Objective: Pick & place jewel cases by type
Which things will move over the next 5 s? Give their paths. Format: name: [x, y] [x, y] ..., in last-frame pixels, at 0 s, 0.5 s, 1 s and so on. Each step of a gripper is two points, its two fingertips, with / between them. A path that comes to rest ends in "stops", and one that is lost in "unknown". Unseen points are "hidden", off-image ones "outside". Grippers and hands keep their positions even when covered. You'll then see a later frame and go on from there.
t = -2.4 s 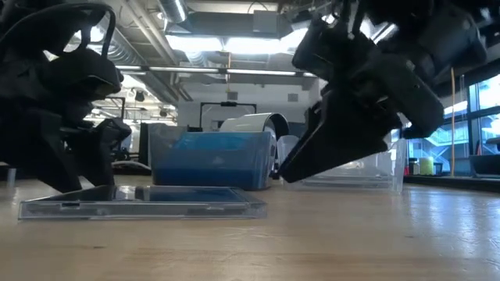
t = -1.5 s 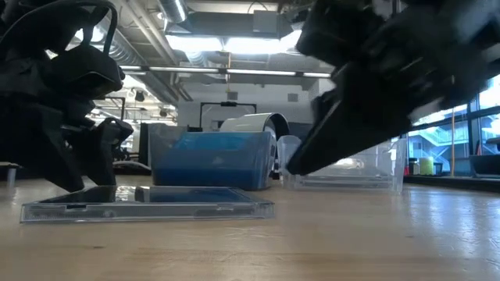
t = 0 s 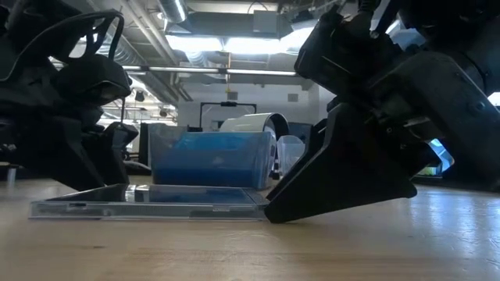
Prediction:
clear CD jewel case with black tray: [158, 201] [158, 201] [145, 201] [132, 196] [128, 174] [123, 154] [118, 134] [111, 123] [114, 124] stops
robot's right gripper: [270, 210]/[269, 200] [256, 196]/[258, 188] [247, 179]/[249, 176] [236, 160]/[240, 165] [220, 127]/[223, 136] [210, 109]/[211, 108] [197, 85]/[195, 69] [190, 92]/[194, 77] [196, 63]/[204, 50] [190, 52]/[196, 38] [189, 56]/[196, 49]

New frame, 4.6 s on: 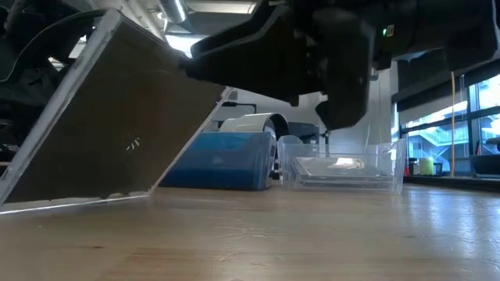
clear CD jewel case with black tray: [116, 120] [117, 124] [118, 127] [120, 130] [128, 130] [133, 123] [152, 104] [209, 87] [263, 27] [242, 15] [230, 6]
robot's left gripper: [129, 195]/[109, 198] [129, 195]/[109, 198] [127, 195]/[106, 198] [127, 195]/[105, 198] [127, 195]/[106, 198] [126, 197]/[104, 201] [121, 198]/[100, 201] [112, 155]/[93, 149] [160, 97]/[147, 84] [134, 83]/[126, 49] [164, 55]/[161, 20]
robot's right gripper: [188, 49]/[194, 36] [189, 56]/[196, 49] [195, 76]/[200, 64] [203, 90]/[202, 75] [208, 81]/[204, 64] [214, 75]/[210, 62] [217, 71]/[216, 64] [252, 50]/[253, 45] [300, 11]/[300, 3] outside outside

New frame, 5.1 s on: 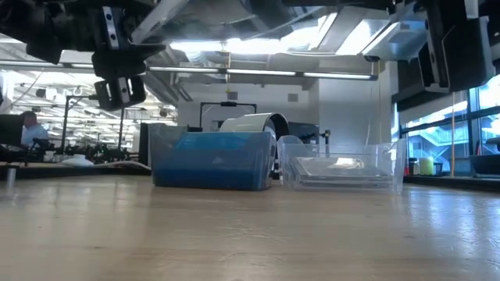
clear CD jewel case with black tray: [228, 4] [213, 2] [202, 1] [196, 0] [195, 0] [191, 0] [203, 6] [219, 8] hidden hidden hidden
robot's left gripper: [166, 45]/[161, 10] [160, 40]/[153, 3] [159, 31]/[156, 14] [158, 26]/[156, 16] [159, 27]/[156, 18] outside [178, 4]/outside outside outside outside outside
robot's right gripper: outside outside outside outside outside outside outside outside/[325, 28] [315, 60]/[309, 83] outside outside

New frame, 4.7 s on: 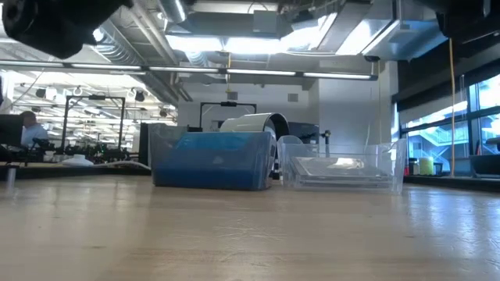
robot's left gripper: outside outside outside outside outside outside outside outside outside outside [194, 22]/[187, 9]

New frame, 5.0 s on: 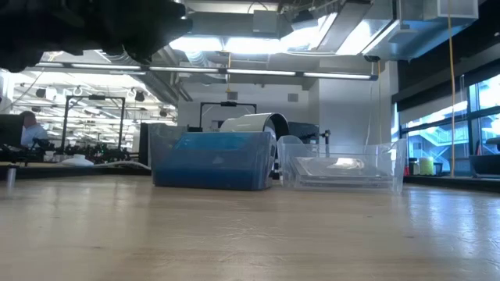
clear CD jewel case with black tray: hidden [212, 0] [267, 38] [314, 76] [331, 111] [348, 122] [347, 123] [345, 136] [340, 162] stops
robot's left gripper: [194, 22]/[187, 9] [178, 34]/[161, 21] [174, 43]/[155, 31] [175, 43]/[156, 31] [175, 44]/[156, 31] [174, 50]/[155, 40] [174, 50]/[155, 40] [174, 52]/[155, 41] [170, 49]/[150, 39] [127, 25]/[89, 8] outside
robot's right gripper: outside outside [319, 37]/[319, 39] [364, 53]/[362, 56] [370, 90]/[368, 92] [389, 102]/[386, 103] [389, 101]/[386, 103] [386, 104]/[381, 106] [351, 102]/[348, 103] [221, 32]/[222, 37] [229, 8]/[220, 20]

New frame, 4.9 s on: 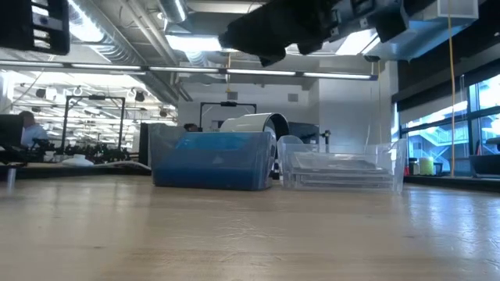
blue Blu-ray case: hidden hidden hidden [4, 197] [51, 200] [62, 201] [64, 201] [70, 203] [77, 206] [82, 208] [99, 210]
robot's left gripper: outside outside outside outside [90, 188]/[60, 185] [51, 141]/[22, 129] outside [17, 194]/outside [38, 192]/[20, 175] [40, 192]/[21, 176] [44, 187]/[28, 167]
robot's right gripper: [228, 14]/[220, 26] [223, 14]/[217, 25] [226, 26]/[220, 36] [228, 44]/[221, 52] [223, 129]/[215, 129] [218, 123]/[215, 131] [207, 118]/[206, 113] [219, 173]/[212, 155] [210, 171]/[204, 156] [193, 148]/[190, 130] [206, 145]/[205, 107]

